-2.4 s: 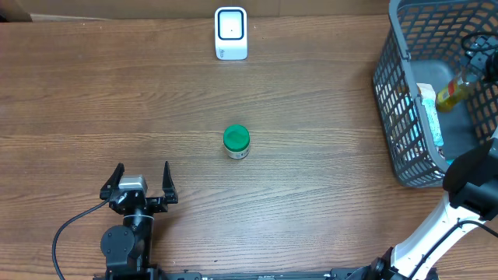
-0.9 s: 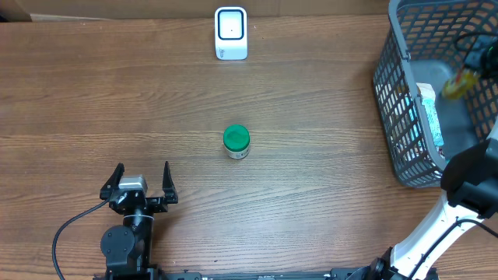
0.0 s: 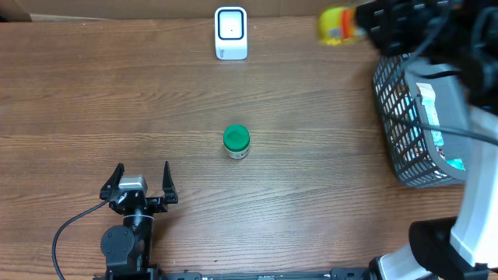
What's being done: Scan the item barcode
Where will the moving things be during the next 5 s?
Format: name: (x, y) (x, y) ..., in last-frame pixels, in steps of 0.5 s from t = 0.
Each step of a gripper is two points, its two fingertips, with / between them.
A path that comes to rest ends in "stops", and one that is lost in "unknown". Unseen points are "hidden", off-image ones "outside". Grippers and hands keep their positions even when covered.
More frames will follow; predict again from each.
yellow dish soap bottle: (344, 25) (274, 79) (269, 112) (272, 125) (268, 120) (259, 104) (254, 96) (254, 96) (254, 96) (255, 96) (259, 99)
robot's right gripper: (353, 18)/(366, 15) (272, 69)/(283, 66) (265, 98)/(275, 96) (267, 110)/(277, 109) (264, 110)/(279, 108) (257, 107)/(285, 105) (250, 92)/(281, 89) (239, 50)/(273, 42) (231, 57)/(259, 49) (237, 73)/(256, 67) (251, 97)/(264, 93)

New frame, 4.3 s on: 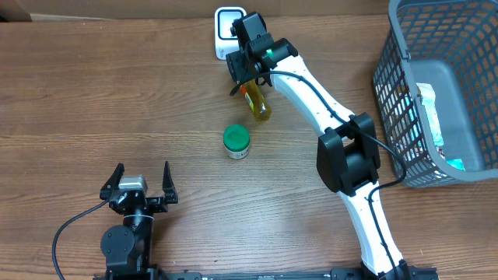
yellow dish soap bottle: (254, 96) (257, 97) (267, 110) (272, 118) (273, 121) (273, 121) (273, 121) (274, 121) (275, 117) (283, 76) (288, 65)
robot's right gripper: (235, 68)/(256, 61) (242, 84)/(259, 78) (259, 110)/(272, 107) (264, 128)/(287, 122) (254, 60)/(285, 56) (260, 82)/(281, 79) (261, 93)/(277, 90) (267, 95)/(273, 94) (271, 87)/(277, 86) (283, 82)/(287, 82) (269, 63)/(298, 63)

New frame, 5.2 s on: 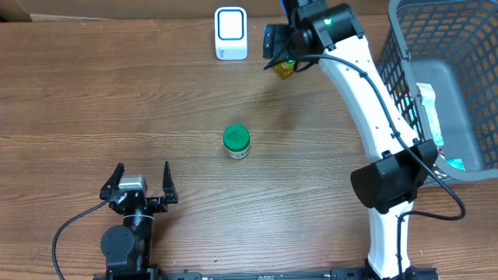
yellow dish soap bottle: (289, 61) (292, 56) (292, 56) (297, 58) (300, 70) (303, 83) (305, 93) (305, 93) (306, 91) (308, 88) (310, 85)
robot's right gripper: (271, 44)/(306, 48) (279, 29)/(309, 39) (282, 45)/(307, 57) (290, 62)/(307, 69) (288, 110)/(311, 115) (260, 136)/(286, 134) (306, 59)/(341, 67) (297, 47)/(327, 51) (300, 66)/(320, 69) (308, 66)/(314, 67) (313, 55)/(320, 56)

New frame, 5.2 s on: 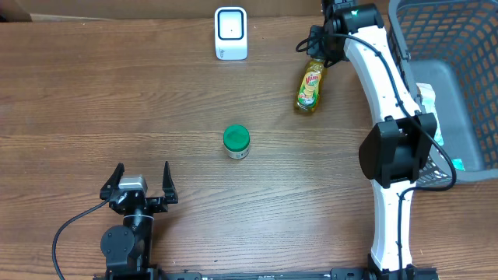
yellow dish soap bottle: (311, 84) (310, 86) (309, 87) (293, 96) (289, 107) (282, 116) (279, 119) stops
robot's right gripper: (316, 53)/(323, 54) (313, 64)/(320, 66) (315, 67)/(323, 69) (299, 76)/(306, 77) (291, 88)/(299, 88) (284, 98)/(291, 98) (275, 102)/(285, 102) (271, 104)/(292, 104) (279, 80)/(316, 93) (284, 78)/(316, 101) (300, 58)/(337, 82)

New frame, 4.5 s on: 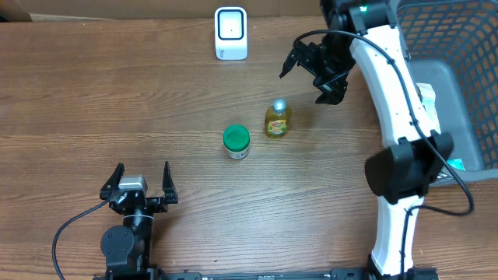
robot's right gripper: (284, 77)/(316, 100) (300, 59)/(337, 82) (303, 61)/(340, 85) (307, 71)/(344, 96) (309, 71)/(346, 96) (307, 78)/(343, 102) (304, 88)/(338, 112) (303, 85)/(336, 109) (303, 74)/(335, 100) (293, 76)/(315, 105) (272, 93)/(291, 122)

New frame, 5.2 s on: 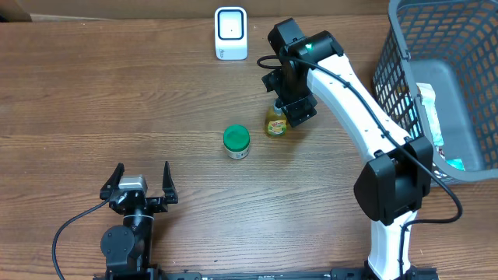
yellow dish soap bottle: (277, 119) (277, 119) (277, 119) (277, 120) (278, 123) (278, 126) (277, 129) (276, 131) stops
robot's right gripper: (274, 94)/(292, 122) (274, 96)/(289, 120) (270, 102)/(285, 124) (274, 108)/(286, 121) (274, 114)/(286, 120) (275, 120)/(289, 122) (274, 126)/(286, 124) (266, 131)/(284, 126) (259, 103)/(291, 91) (339, 20)/(385, 17) (435, 27)/(484, 42)

